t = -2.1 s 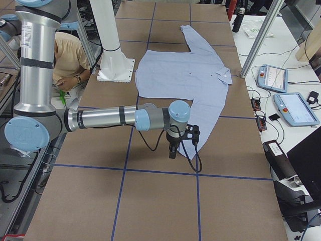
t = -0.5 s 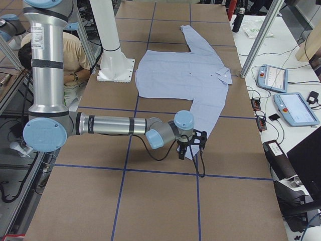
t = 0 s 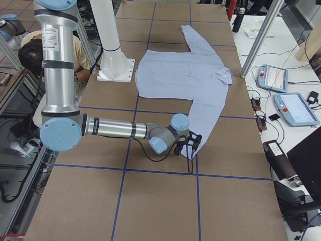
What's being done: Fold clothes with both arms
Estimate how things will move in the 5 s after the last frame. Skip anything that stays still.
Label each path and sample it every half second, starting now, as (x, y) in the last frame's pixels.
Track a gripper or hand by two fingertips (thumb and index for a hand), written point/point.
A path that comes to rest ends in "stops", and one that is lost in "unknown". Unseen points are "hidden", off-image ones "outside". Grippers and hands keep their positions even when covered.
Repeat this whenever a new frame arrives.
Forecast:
light blue shirt: (188, 82) (188, 82) (188, 82) (188, 82) (188, 83) (188, 82) (188, 82) (187, 80) (187, 77) (186, 76) (185, 74)
robot's right gripper: (185, 140)/(179, 153) (184, 143)/(178, 153) (183, 144)/(177, 153) (182, 146)/(178, 153) (180, 149)/(180, 149) (181, 149)/(181, 149) (186, 143)/(186, 143) (203, 119)/(203, 119) (211, 84)/(211, 84) (210, 60)/(210, 60) (208, 54)/(208, 54)

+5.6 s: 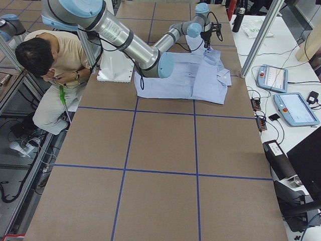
robot's left gripper: outside outside outside outside/(188, 0) (191, 11)/(190, 14) (187, 16)/(188, 19) (186, 17)/(188, 19) (182, 22)/(184, 24) (181, 23)/(184, 26) (182, 24)/(185, 27) (183, 26)/(185, 27)
robot's right gripper: (209, 50)/(209, 50) (211, 43)/(210, 48) (212, 31)/(208, 40) (209, 46)/(204, 56) (201, 59)/(198, 70) (198, 62)/(195, 73) (196, 66)/(193, 77) (196, 67)/(192, 77) (196, 67)/(193, 78) (196, 68)/(192, 79) (196, 70)/(192, 80)

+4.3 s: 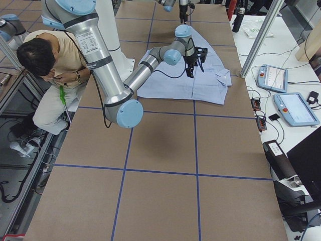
human hand on the left: (54, 74)/(52, 78) (54, 74)/(52, 78) (54, 74)/(52, 78) (54, 74)/(52, 78) (54, 74)/(52, 78) (52, 75)/(50, 80) (51, 77)/(48, 82) stops
human hand on the right: (53, 77)/(53, 80) (53, 77)/(53, 80) (53, 77)/(53, 80) (53, 77)/(53, 80) (53, 77)/(53, 80) (54, 77)/(54, 81) (56, 78)/(56, 83) stops
robot's left gripper: (182, 24)/(185, 26) (183, 25)/(185, 27) (183, 26)/(185, 27) (183, 27)/(184, 28) (183, 28)/(183, 28) (194, 29)/(194, 29) (207, 30)/(207, 30) (209, 38)/(209, 38) (199, 55)/(199, 55) (196, 60)/(196, 60) (197, 60)/(199, 59)
robot's right gripper: (196, 67)/(193, 78) (196, 69)/(192, 79) (196, 70)/(192, 80) (196, 70)/(192, 80) (195, 70)/(192, 81) (195, 70)/(192, 81) (198, 71)/(194, 82) (205, 78)/(200, 89) (205, 95)/(200, 106) (204, 101)/(198, 112) (203, 99)/(198, 111)

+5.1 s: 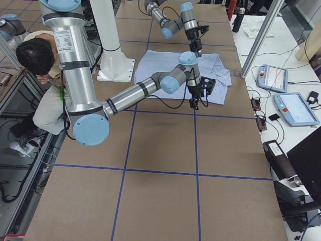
robot's left gripper: (197, 59)/(200, 58) (193, 54)/(198, 51) (194, 48)/(197, 46) (198, 40)/(199, 40) (198, 40)/(199, 40) (198, 40)/(199, 39) (198, 39)/(199, 39) (195, 38)/(196, 38) (180, 40)/(182, 40) (160, 46)/(163, 46) (152, 49)/(155, 50)
robot's right gripper: (203, 98)/(197, 110) (190, 84)/(184, 95) (171, 77)/(165, 86) (151, 78)/(143, 87) (145, 87)/(137, 95) (143, 90)/(136, 97) (143, 91)/(137, 97) (140, 94)/(140, 95) (140, 91)/(140, 91) stops

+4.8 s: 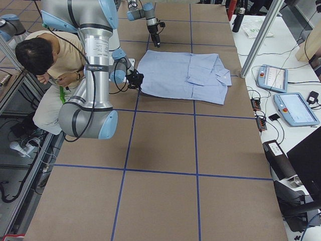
light blue shirt: (183, 76) (183, 76) (183, 76) (183, 76) (182, 75) (181, 74) (179, 72) (176, 71) (172, 70) (169, 68) (169, 69)
human hand on the left: (49, 78)/(46, 83) (49, 77)/(47, 82) (50, 76)/(48, 80) (49, 78)/(46, 83) (49, 80)/(45, 85) (49, 81)/(45, 86) (50, 82)/(46, 86) stops
robot's left gripper: (154, 48)/(157, 49) (149, 49)/(152, 51) (148, 50)/(150, 51) (148, 51)/(149, 52) (149, 51)/(149, 51) (148, 45)/(148, 45) (145, 39)/(145, 39) (141, 37)/(141, 37) (136, 34)/(136, 34) (132, 33)/(132, 33) (131, 30)/(131, 30)
robot's right gripper: (141, 90)/(141, 90) (141, 90)/(141, 90) (141, 90)/(141, 90) (141, 90)/(140, 90) (141, 90)/(141, 90) (141, 88)/(141, 88) (141, 82)/(140, 83) (138, 81)/(138, 81) (134, 78)/(134, 79) (129, 75)/(129, 76) (126, 72)/(125, 72)

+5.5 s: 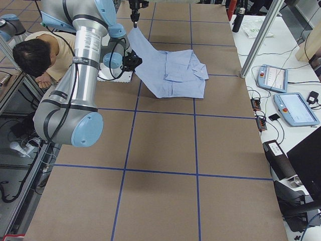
light blue shirt: (170, 69) (172, 70) (175, 72) (177, 73) (179, 73) (180, 73) (181, 73) stops
human hand on the left: (51, 83)/(48, 87) (52, 85)/(48, 89) (53, 86)/(49, 90) (54, 88)/(50, 92) (54, 85)/(51, 89) (55, 82)/(53, 86) (53, 79)/(49, 83) (47, 77)/(42, 79) (41, 74)/(34, 75) (39, 73)/(31, 74) (40, 74)/(32, 74)
robot's left gripper: (135, 28)/(135, 28) (139, 29)/(139, 29) (146, 27)/(147, 27) (161, 31)/(161, 31) (171, 34)/(171, 34) (179, 37)/(179, 37) (186, 38)/(186, 38) (190, 43)/(190, 43) (196, 45)/(197, 45) (198, 43)/(201, 44) (197, 42)/(201, 42)
robot's right gripper: (134, 72)/(134, 72) (143, 76)/(143, 76) (153, 75)/(153, 75) (170, 73)/(169, 73) (178, 77)/(178, 77) (185, 78)/(185, 78) (192, 80)/(192, 80) (196, 86)/(196, 87) (204, 93)/(202, 94) (214, 85)/(205, 92) (209, 79)/(200, 87)

